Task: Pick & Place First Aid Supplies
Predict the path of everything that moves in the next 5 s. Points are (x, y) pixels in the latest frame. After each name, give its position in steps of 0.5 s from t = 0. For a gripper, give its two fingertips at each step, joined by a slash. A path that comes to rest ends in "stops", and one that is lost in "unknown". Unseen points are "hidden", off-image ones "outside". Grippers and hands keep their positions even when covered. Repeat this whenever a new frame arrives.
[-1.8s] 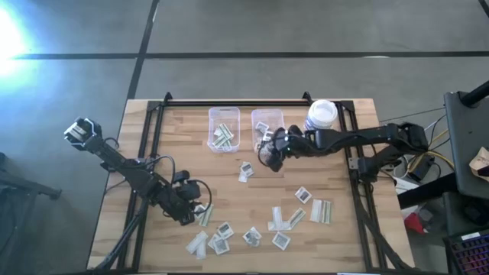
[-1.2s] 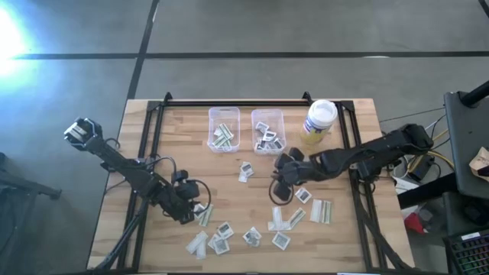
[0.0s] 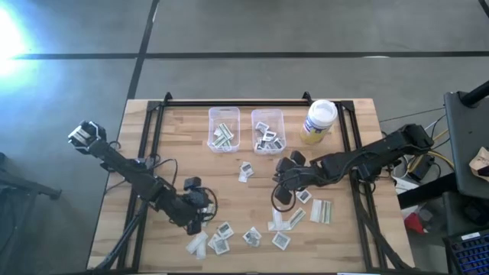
wrapped adhesive bandage: (206, 215) (206, 215) (206, 215) hidden hidden hidden hidden hidden hidden hidden (218, 147)
robot's left gripper: (213, 203)/(213, 214) (203, 221)/(202, 231) (210, 210)/(210, 220) (208, 200)/(214, 207) (210, 202)/(215, 209) (207, 200)/(212, 207) (208, 202)/(211, 206) (210, 204)/(210, 205) (217, 204)/(217, 205) (219, 178)/(219, 178) (216, 135)/(216, 136)

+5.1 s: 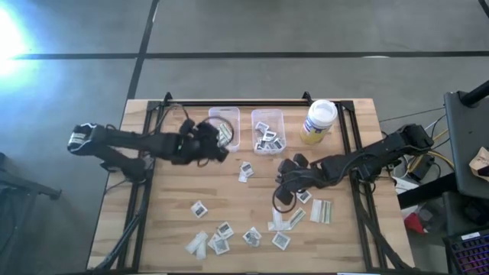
robot's left gripper: (217, 130)/(218, 131) (217, 117)/(217, 117) (222, 119)/(222, 119) (223, 120)/(223, 121) (221, 119)/(225, 122) (220, 119)/(224, 123) (222, 148)/(225, 154) (219, 173)/(221, 180) (211, 183)/(214, 189) stops
robot's right gripper: (276, 181)/(278, 178) (276, 185)/(277, 182) (275, 185)/(276, 182) (275, 185)/(276, 183) (275, 185)/(276, 183) (277, 191)/(278, 189) (280, 201)/(281, 199) (284, 207)/(285, 205) (303, 199)/(304, 197) (312, 201)/(313, 199) (324, 200)/(325, 199)

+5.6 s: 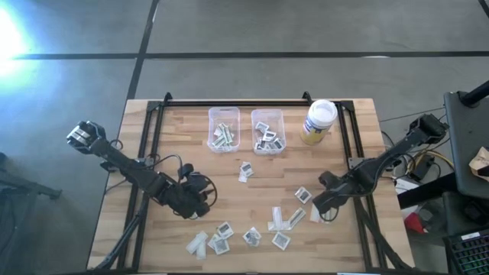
wrapped adhesive bandage: (316, 211) (316, 211) (316, 211) (316, 211) (316, 211) (316, 211) (317, 213) (316, 215) (308, 215) (296, 209) (284, 204)
robot's right gripper: (322, 203)/(323, 202) (322, 203)/(327, 201) (320, 203)/(324, 201) (318, 204)/(323, 202) (319, 203)/(322, 202) (319, 203)/(321, 202) (317, 203)/(318, 202) (318, 203)/(318, 203) (307, 205)/(307, 205) (296, 200)/(296, 200) (285, 195)/(285, 195)

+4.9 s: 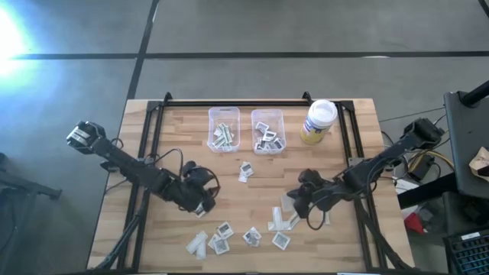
wrapped adhesive bandage: (287, 204) (267, 206) (256, 208) (253, 206) (251, 203) (250, 201) (249, 200) (241, 189) (228, 154) (221, 133) (220, 128)
robot's left gripper: (215, 177)/(220, 186) (229, 182)/(232, 193) (241, 195)/(243, 206) (246, 199)/(247, 210) (246, 192)/(249, 203) (247, 198)/(248, 199) (248, 199)/(248, 199) (239, 187)/(239, 187) (224, 152)/(224, 152) (218, 128)/(218, 128) (220, 126)/(220, 126)
robot's right gripper: (288, 194)/(288, 194) (268, 200)/(268, 200) (259, 200)/(259, 200) (255, 200)/(255, 200) (252, 199)/(252, 199) (252, 199)/(252, 199) (252, 200)/(253, 199) (259, 200)/(260, 194) (262, 207)/(262, 201) stops

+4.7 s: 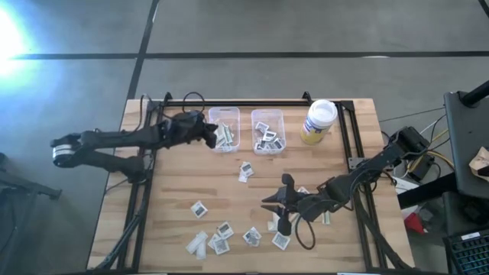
robot's left gripper: (217, 125)/(217, 125) (219, 126)/(219, 126) (219, 128)/(220, 128) (217, 121)/(222, 124) (217, 123)/(221, 128) (222, 154)/(224, 161) (219, 178)/(220, 185) stops
robot's right gripper: (262, 206)/(262, 202) (262, 206)/(262, 202) (262, 205)/(263, 202) (262, 205)/(263, 202) (263, 206)/(264, 203) (269, 205)/(269, 202) (290, 200)/(291, 197) (310, 206)/(310, 203) (312, 208)/(313, 203) (305, 211)/(305, 203) (301, 216)/(299, 208)

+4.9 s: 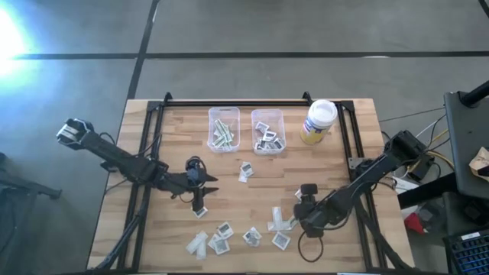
square alcohol wipe packet: (303, 195) (303, 195) (303, 195) (303, 195) (303, 193) (303, 191) (303, 191) (302, 190) (301, 189) (293, 181) (276, 160)
robot's right gripper: (301, 215)/(300, 207) (305, 212)/(304, 204) (305, 205)/(305, 198) (304, 202)/(304, 197) (304, 199)/(304, 196) (304, 197)/(304, 196) (303, 196)/(303, 196) (299, 199)/(299, 199) (295, 197)/(295, 197) (290, 187)/(290, 187) (279, 160)/(279, 160)

